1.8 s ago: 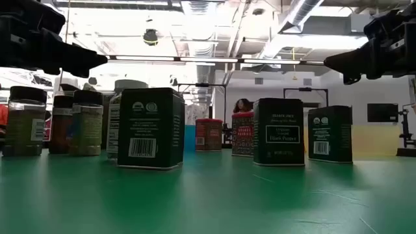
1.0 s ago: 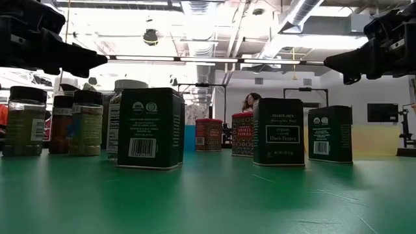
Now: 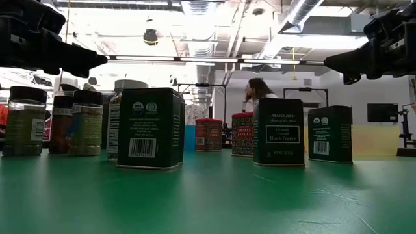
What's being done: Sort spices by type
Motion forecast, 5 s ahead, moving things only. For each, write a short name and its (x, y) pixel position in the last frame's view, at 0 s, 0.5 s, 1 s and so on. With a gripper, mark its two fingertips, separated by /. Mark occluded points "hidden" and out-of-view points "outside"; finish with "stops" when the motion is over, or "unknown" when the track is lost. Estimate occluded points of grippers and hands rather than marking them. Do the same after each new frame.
robot's left gripper: (102, 69)/(93, 67) (102, 69)/(94, 62) (102, 71)/(94, 64) (110, 60)/(105, 53) (112, 58)/(109, 51) (111, 39)/(109, 32) (119, 35)/(117, 28) (126, 30)/(124, 24) (129, 32)/(129, 27) stops
robot's right gripper: (325, 61)/(323, 63) (325, 61)/(323, 63) (325, 61)/(322, 63) (324, 56)/(322, 59) (324, 54)/(322, 59) (321, 40)/(319, 45) (300, 38)/(298, 42) (283, 34)/(280, 42) (268, 50)/(270, 55) (251, 88)/(254, 89) (245, 93)/(252, 95)

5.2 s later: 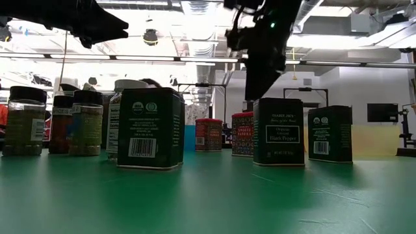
red smoked paprika tin: (246, 135) (246, 135) (244, 135) (243, 135) (242, 135) (242, 134) (243, 131) (244, 127) (249, 122) (269, 109) (289, 96)
robot's left gripper: (129, 35)/(129, 28) (129, 34)/(129, 29) (128, 39)/(128, 33) (128, 40)/(128, 34) (127, 43)/(127, 37) (127, 43)/(127, 38) stops
robot's right gripper: (247, 103)/(255, 103) (244, 107)/(255, 108) (242, 119)/(252, 119) (239, 113)/(249, 113) (243, 104)/(252, 103) (235, 107)/(251, 110) (238, 125)/(254, 126) (242, 140)/(250, 140) (240, 112)/(247, 114) (250, 40)/(257, 46) (288, 86)/(297, 86)

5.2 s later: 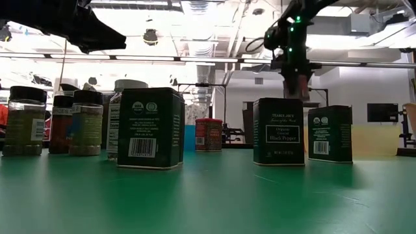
red smoked paprika tin: (296, 91) (297, 100) (307, 111) (304, 120) hidden hidden hidden hidden hidden hidden hidden
robot's left gripper: (126, 46)/(126, 41) (126, 47)/(126, 40) (126, 46)/(127, 39) (126, 46)/(127, 40) (126, 46)/(127, 41) (127, 42)/(128, 36) (128, 40)/(128, 34) (128, 37)/(129, 32) (128, 40)/(128, 36) stops
robot's right gripper: (291, 95)/(301, 94) (292, 106)/(302, 107) (301, 114)/(313, 114) (295, 128)/(308, 128) (287, 132)/(306, 131) (292, 121)/(309, 120) (247, 79)/(257, 83) (211, 86)/(214, 86) (204, 112)/(201, 108) (206, 115)/(201, 114) (208, 114)/(205, 116)

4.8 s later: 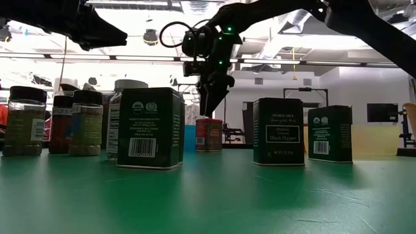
red smoked paprika tin: (209, 135) (217, 135) (226, 135) (228, 135) (230, 135) (231, 135) (241, 117) (258, 77) (298, 92) (311, 105) (325, 108)
robot's left gripper: (127, 42)/(128, 38) (127, 42)/(128, 38) (127, 42)/(128, 37) (127, 43)/(128, 38) (127, 45)/(127, 39) (127, 45)/(127, 39) (127, 44)/(127, 39) (127, 44)/(127, 39) (126, 46)/(127, 41) (124, 53)/(125, 47) (124, 55)/(124, 49)
robot's right gripper: (206, 115)/(202, 115) (215, 115)/(212, 119) (230, 103)/(227, 111) (226, 114)/(221, 117) (237, 133)/(228, 132) (237, 140)/(231, 139) (246, 118)/(242, 118) (253, 75)/(259, 77) (294, 93)/(304, 91) (308, 113)/(318, 110) (323, 113)/(334, 110)

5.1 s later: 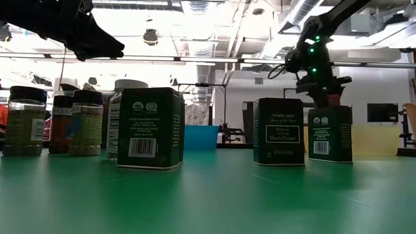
robot's left gripper: (124, 54)/(125, 48) (125, 52)/(125, 46) (125, 51)/(126, 46) (126, 49)/(126, 44) (126, 49)/(126, 44) (127, 45)/(127, 40) (127, 43)/(127, 39) (128, 41)/(128, 38) stops
robot's right gripper: (323, 114)/(334, 111) (319, 124)/(331, 122) (318, 126)/(332, 124) (319, 126)/(333, 123) (319, 126)/(333, 123) (317, 126)/(331, 124) (314, 124)/(328, 122) (310, 124)/(326, 122) (288, 103)/(304, 102) (256, 90)/(263, 91) (258, 94)/(263, 96)

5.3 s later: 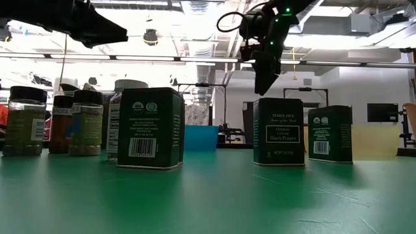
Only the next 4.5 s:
dark green black pepper tin: (279, 132) (279, 132) (279, 132) (279, 132) (279, 132) (279, 132) (279, 132) (273, 130) (263, 115) (235, 60)
robot's left gripper: (129, 37)/(128, 32) (139, 39)/(136, 35) (144, 53)/(141, 48) (141, 48)/(137, 43) (141, 48)/(137, 43) (149, 44)/(145, 41) (149, 45)/(145, 42) (146, 48)/(143, 45) (158, 32)/(156, 28) (193, 44)/(191, 39)
robot's right gripper: (254, 93)/(260, 95) (238, 83)/(242, 83) (239, 56)/(242, 57) (250, 41)/(252, 48) (251, 34)/(249, 46) (265, 71)/(258, 81) (279, 90)/(268, 97) (286, 115)/(275, 117) (271, 107)/(266, 108) (241, 48)/(240, 53)

